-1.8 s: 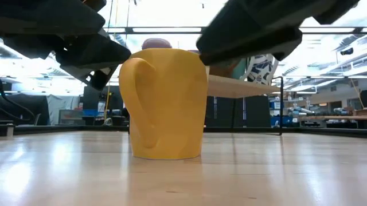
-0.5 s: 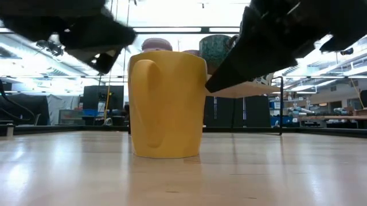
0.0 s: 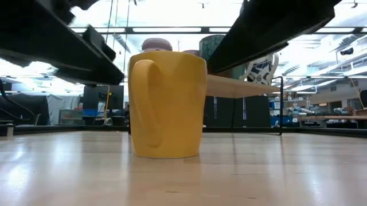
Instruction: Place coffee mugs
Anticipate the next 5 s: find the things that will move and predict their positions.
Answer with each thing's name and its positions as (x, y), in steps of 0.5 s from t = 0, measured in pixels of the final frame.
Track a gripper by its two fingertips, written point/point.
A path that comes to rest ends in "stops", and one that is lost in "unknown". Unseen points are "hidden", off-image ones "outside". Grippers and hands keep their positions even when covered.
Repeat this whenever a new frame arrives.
yellow mug: (167, 104) (150, 107) (150, 107) (150, 107) (150, 107) (150, 107) (150, 107) (147, 108) (153, 104) (173, 77) (195, 30)
robot's left gripper: (117, 91)/(90, 76) (125, 99)/(105, 87) (85, 82)/(52, 65) (83, 40)/(53, 23) (99, 28)/(77, 16) (95, 13)/outside (92, 7)/outside (87, 7)/outside (86, 11)/outside (71, 5)/outside (62, 1)/outside
robot's right gripper: (212, 68)/(212, 72) (186, 84)/(190, 82) (189, 42)/(196, 47) (171, 26)/(182, 35) (171, 34)/(186, 43) (165, 56)/(182, 62) (163, 80)/(180, 82) (165, 92)/(174, 94) (170, 88)/(177, 89) (191, 60)/(196, 61) (214, 10)/(218, 12)

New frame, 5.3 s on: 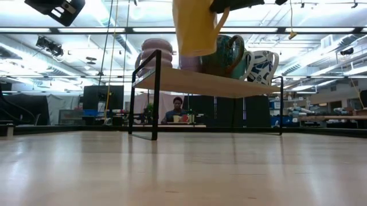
yellow mug: (198, 23) (188, 33) (178, 47) (177, 50) stops
robot's left gripper: (63, 10)/outside (75, 15)/outside (83, 14)/outside (78, 13)/outside (76, 9)/outside (78, 3)/outside (70, 10)/outside (69, 17)/(52, 1) (64, 17)/(45, 0) (49, 15)/outside (54, 19)/outside
robot's right gripper: (213, 9)/(217, 11) (200, 20)/(204, 21) (185, 39)/(189, 40) (183, 40)/(191, 43) (182, 21)/(196, 28) outside/(221, 7) (254, 4)/(255, 19) (283, 12)/(279, 27) (295, 13)/(290, 27) (291, 20)/(289, 34) (291, 20)/(289, 34)

